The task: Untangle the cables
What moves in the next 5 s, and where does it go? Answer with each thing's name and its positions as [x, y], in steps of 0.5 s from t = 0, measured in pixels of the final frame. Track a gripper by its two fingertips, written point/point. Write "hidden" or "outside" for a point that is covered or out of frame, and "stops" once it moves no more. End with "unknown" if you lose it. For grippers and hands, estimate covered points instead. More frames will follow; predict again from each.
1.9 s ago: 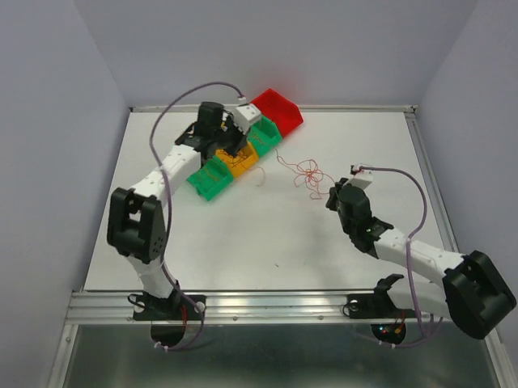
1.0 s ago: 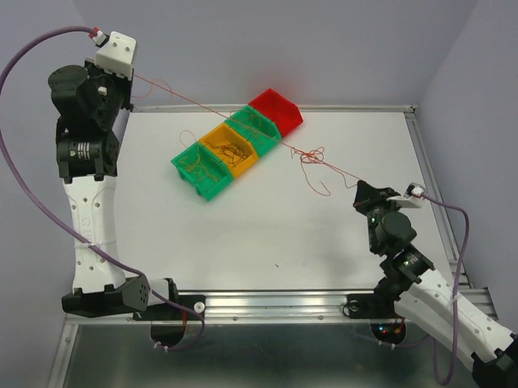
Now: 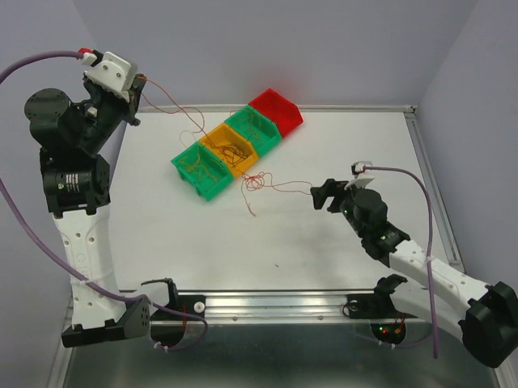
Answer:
tangled orange cable: [236, 164] [168, 186] [188, 176] [203, 175] [192, 172] [211, 175] [233, 187] [254, 204] [266, 213] [264, 209] [261, 206]
robot's left gripper: [144, 75]/[144, 75] [164, 93]/[164, 93] [167, 93]/[167, 93] [172, 94]/[172, 94] [171, 63]/[171, 63] [178, 66]/[178, 66] [186, 59]/[186, 59] [256, 151]/[258, 154] [256, 156]/[264, 168] [262, 177]/[265, 196] [266, 196]/[266, 196]
robot's right gripper: [312, 187]/[335, 186] [301, 193]/[322, 190] [248, 212]/[262, 196] [210, 193]/[219, 173] [201, 212]/[207, 188] [203, 194]/[204, 191] [247, 211]/[247, 211] [275, 207]/[275, 207] [279, 208]/[280, 208] [277, 198]/[277, 198] [274, 195]/[274, 195]

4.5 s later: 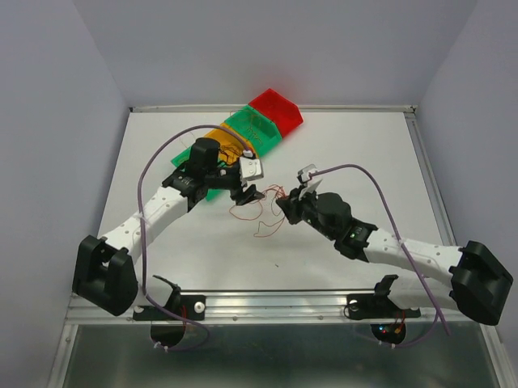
tangled orange cable: [264, 209] [261, 206] [258, 202] [257, 200] [255, 200] [253, 196] [250, 195] [248, 193] [245, 192] stops
robot's left gripper: [262, 177]/[265, 196] [266, 196]/[266, 196] [261, 183]/[261, 183] [258, 179]/[258, 179] [256, 179]/[256, 179] [246, 173]/[246, 173] [244, 170]/[244, 170] [237, 175]/[237, 175] [237, 184]/[237, 184] [239, 188]/[239, 188] [242, 196]/[242, 196]
robot's right gripper: [277, 198]/[277, 198] [274, 195]/[274, 195] [273, 191]/[273, 191] [253, 198]/[271, 183] [250, 190]/[264, 175] [248, 178]/[248, 178] [248, 175]/[248, 175] [246, 202]/[259, 188] [237, 221]/[248, 201] [242, 202]/[259, 184] [243, 202]/[259, 182]

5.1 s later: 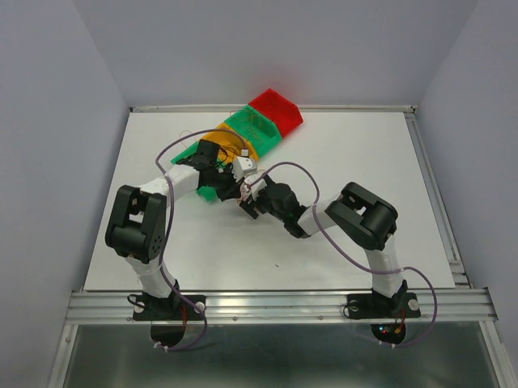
tangled orange cable: [245, 189] [251, 185] [256, 180] [256, 153] [254, 119] [253, 104] [253, 118] [253, 128] stops
robot's left gripper: [242, 197]/[242, 197] [241, 202]/[241, 202] [229, 180]/[233, 199] [215, 162]/[225, 184] [214, 158]/[225, 179] [213, 158]/[225, 179] [213, 158]/[225, 179] [213, 158]/[225, 179] [213, 158]/[225, 179] [211, 156]/[224, 177] [201, 166]/[216, 186]
robot's right gripper: [244, 201]/[257, 183] [249, 192]/[249, 192] [257, 180]/[257, 180] [265, 121]/[265, 121] [257, 91]/[257, 91] [253, 107]/[253, 107] [254, 135]/[254, 135] [252, 136]/[257, 135] [250, 130]/[265, 127] [267, 134]/[290, 128] [317, 191]/[341, 189]

